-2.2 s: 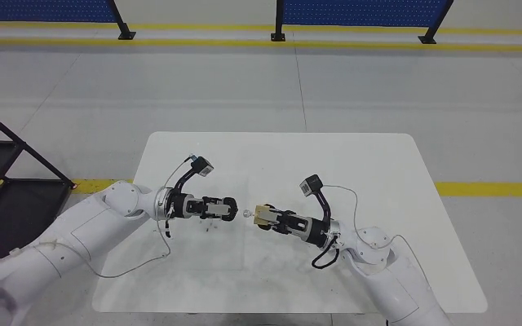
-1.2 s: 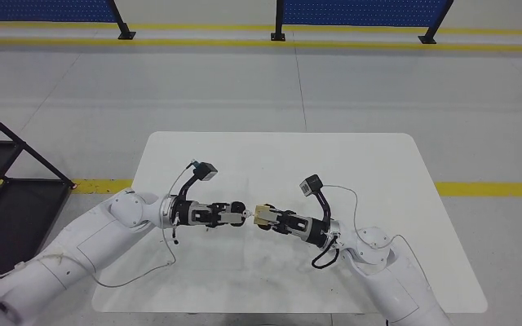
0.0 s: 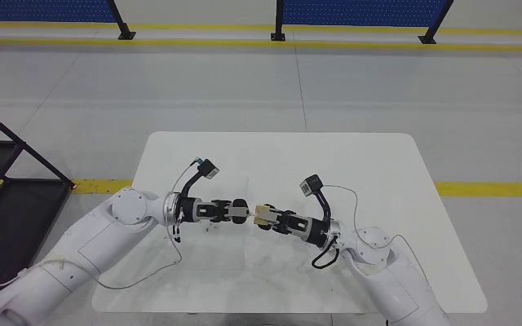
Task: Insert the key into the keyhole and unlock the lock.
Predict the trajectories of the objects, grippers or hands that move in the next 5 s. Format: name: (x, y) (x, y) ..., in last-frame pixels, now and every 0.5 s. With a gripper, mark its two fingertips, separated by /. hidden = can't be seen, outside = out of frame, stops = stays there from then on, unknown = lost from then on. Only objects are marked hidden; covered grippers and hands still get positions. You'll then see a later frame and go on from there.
robot's left gripper: (249, 212)/(248, 212) (249, 211)/(248, 211) (249, 212)/(248, 212) (251, 213)/(251, 213) (252, 213)/(252, 213) (252, 216)/(252, 216) (253, 216)/(253, 216) (253, 215)/(253, 215) (252, 216)/(252, 216) (253, 219)/(253, 219) (245, 203)/(251, 238)

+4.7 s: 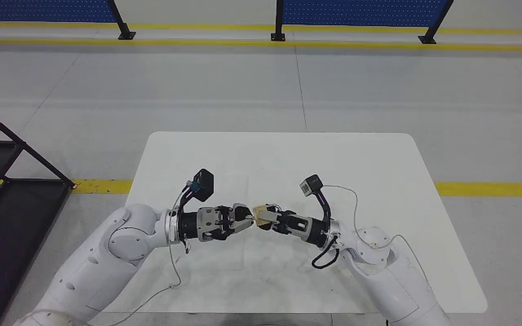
robot's left gripper: (252, 216)/(254, 224) (242, 202)/(246, 239) (240, 200)/(233, 223) (243, 202)/(238, 223) (249, 204)/(242, 221) (252, 206)/(251, 212) (251, 207)/(250, 211) (253, 207)/(252, 210) (253, 210)/(253, 211) stops

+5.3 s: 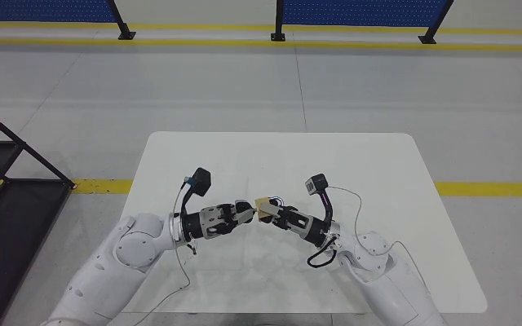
brass padlock: (268, 206) (268, 206) (268, 206) (268, 206) (269, 206) (269, 205) (269, 205) (269, 205) (269, 209) (269, 215) (269, 221)
silver key: (253, 210) (253, 210) (254, 210) (254, 211) (254, 211) (254, 211) (255, 212) (255, 212) (256, 216) (258, 223) (260, 229)
robot's left gripper: (255, 212)/(255, 213) (255, 212)/(255, 212) (256, 212)/(257, 213) (257, 213)/(257, 213) (256, 211)/(256, 212) (258, 212)/(258, 213) (259, 213)/(259, 214) (243, 192)/(261, 226) (186, 172)/(221, 220) stops
robot's right gripper: (258, 206)/(258, 207) (258, 206)/(258, 207) (258, 206)/(258, 207) (258, 206)/(258, 207) (258, 206)/(258, 207) (258, 206)/(258, 207) (258, 206)/(258, 207) (258, 206)/(258, 207) (258, 206)/(258, 207) (263, 212)/(263, 212) (261, 225)/(261, 225)

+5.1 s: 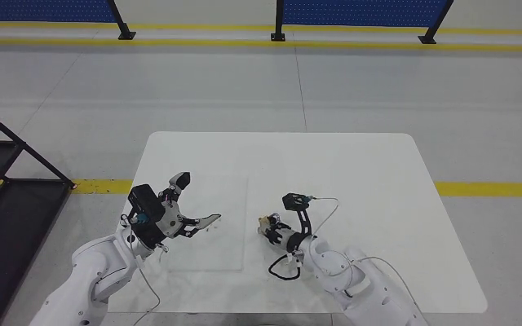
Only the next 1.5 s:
robot's right gripper: (261, 226)/(262, 226) (266, 227)/(267, 227) (259, 230)/(295, 224) (253, 219)/(299, 207)

